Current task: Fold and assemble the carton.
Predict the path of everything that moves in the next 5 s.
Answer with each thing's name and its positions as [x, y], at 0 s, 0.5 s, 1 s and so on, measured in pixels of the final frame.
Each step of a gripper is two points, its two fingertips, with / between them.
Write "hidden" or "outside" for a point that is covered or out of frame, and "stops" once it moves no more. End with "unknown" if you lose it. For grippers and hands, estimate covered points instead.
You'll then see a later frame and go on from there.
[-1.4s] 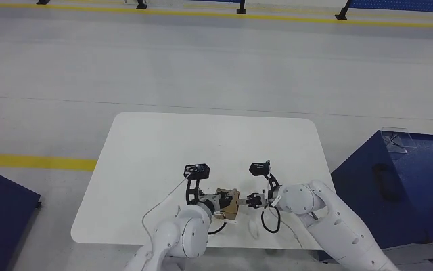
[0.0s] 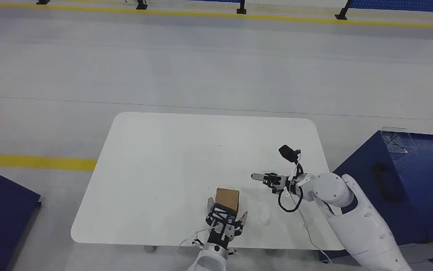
brown cardboard carton: [227, 203] [228, 203] [228, 203] [228, 203] [229, 201] [231, 199] [232, 197] [231, 198] [231, 198] [232, 197] [233, 195]
robot's left gripper: [210, 199]/[249, 214] [215, 197]/[243, 207] [214, 197]/[244, 209] [215, 198]/[245, 209] [217, 194]/[240, 201] [220, 189]/[238, 184] [211, 198]/[226, 185] [185, 185]/[212, 176] [193, 181]/[221, 178] [198, 186]/[224, 184] [193, 185]/[223, 181]
robot's right gripper: [251, 175]/[273, 186] [251, 175]/[273, 186] [251, 175]/[273, 186] [251, 175]/[273, 186] [251, 175]/[273, 186] [251, 175]/[273, 186] [251, 175]/[273, 186] [246, 191]/[272, 195] [246, 203]/[275, 200] [243, 202]/[273, 200] [245, 194]/[274, 195]

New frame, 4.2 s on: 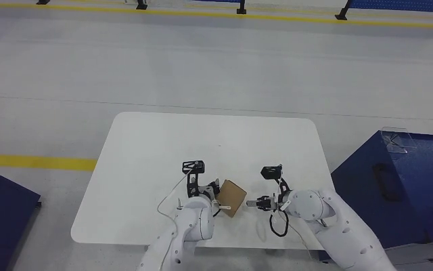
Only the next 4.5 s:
brown cardboard carton: [231, 198] [233, 196] [234, 195] [234, 196] [234, 196] [233, 195] [233, 193] [232, 191] stops
robot's left gripper: [194, 183]/[221, 180] [202, 188]/[228, 188] [196, 183]/[229, 179] [244, 194]/[244, 194] [243, 191]/[243, 191] [242, 189]/[242, 189] [241, 186]/[241, 186] [241, 184]/[241, 184] [235, 170]/[236, 170] [209, 168]/[238, 171]
robot's right gripper: [246, 204]/[275, 201] [243, 199]/[273, 197] [252, 190]/[280, 197] [258, 176]/[279, 192] stops

